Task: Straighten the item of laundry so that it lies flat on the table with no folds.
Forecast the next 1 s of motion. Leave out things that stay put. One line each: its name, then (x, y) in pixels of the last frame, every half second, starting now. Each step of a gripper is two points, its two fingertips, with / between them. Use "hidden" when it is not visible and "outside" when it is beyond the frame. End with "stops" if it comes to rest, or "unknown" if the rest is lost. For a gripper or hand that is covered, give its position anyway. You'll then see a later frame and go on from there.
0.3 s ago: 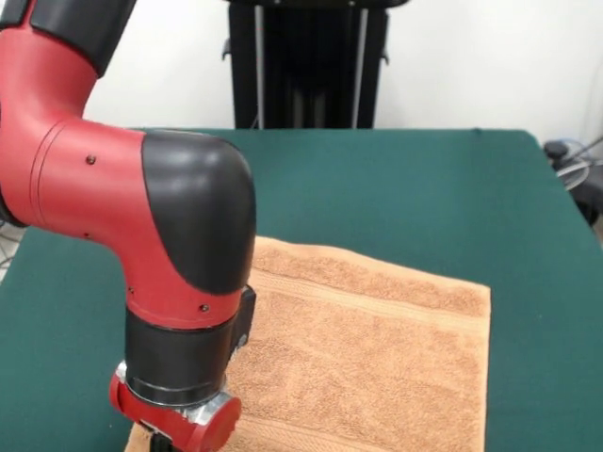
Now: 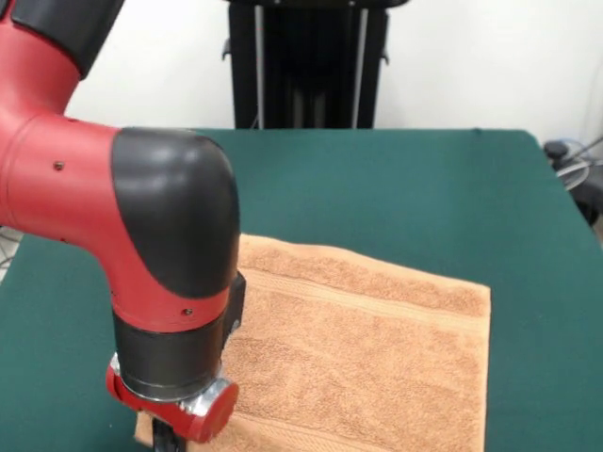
robot gripper: (160, 450)/(176, 450) (168, 381)/(186, 387) (133, 303)/(156, 312)

